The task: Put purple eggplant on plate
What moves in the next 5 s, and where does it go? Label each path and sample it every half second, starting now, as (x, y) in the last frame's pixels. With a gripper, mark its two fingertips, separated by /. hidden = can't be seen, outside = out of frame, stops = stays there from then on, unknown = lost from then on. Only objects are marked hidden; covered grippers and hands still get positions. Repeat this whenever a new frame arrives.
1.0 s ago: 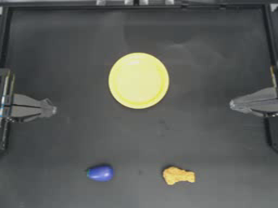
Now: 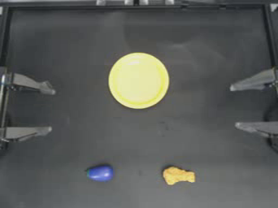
robot's left gripper: (51, 92)/(44, 131) (67, 101)/(60, 138) (96, 122)/(90, 156) (103, 145)/(97, 177) (109, 160)/(104, 192) (111, 169)/(106, 200) (113, 168)/(108, 197) (114, 170)/(110, 195) (123, 136)/(121, 161) (126, 81)/(127, 106) (138, 70)/(138, 93)

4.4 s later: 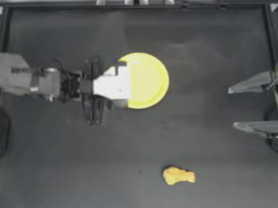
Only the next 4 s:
robot's left gripper: (126, 87)/(126, 111) (137, 70)/(138, 93) (142, 70)/(142, 92) (147, 71)/(147, 93) (147, 73)/(147, 94) (147, 72)/(147, 97) (149, 68)/(149, 94) (146, 63)/(147, 92) (133, 75)/(133, 108)

